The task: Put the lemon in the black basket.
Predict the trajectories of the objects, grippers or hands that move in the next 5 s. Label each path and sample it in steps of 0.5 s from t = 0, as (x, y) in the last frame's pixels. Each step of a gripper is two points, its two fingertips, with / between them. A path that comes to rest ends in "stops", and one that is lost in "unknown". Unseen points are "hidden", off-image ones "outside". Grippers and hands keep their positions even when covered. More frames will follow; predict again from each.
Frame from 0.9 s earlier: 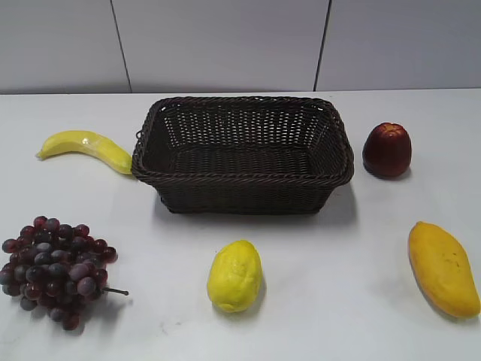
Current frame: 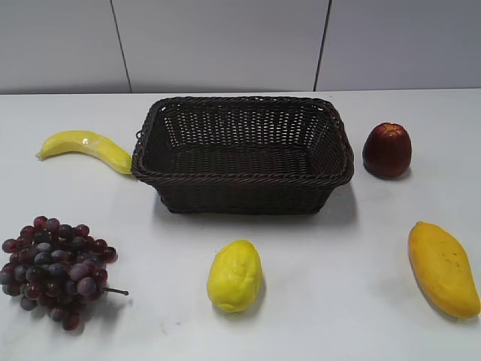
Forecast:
yellow lemon: (234, 276) (234, 276) (234, 276) (234, 276) (228, 278) (251, 219) (238, 97) (219, 151) (221, 155) stops
robot's left gripper: outside outside (128, 227)/(168, 234) (208, 256)/(248, 270) (215, 273)/(256, 287) (239, 231)/(276, 242) (233, 79)/(267, 87) (204, 127)/(237, 133) (171, 95)/(207, 104) (16, 60)/(55, 58) outside

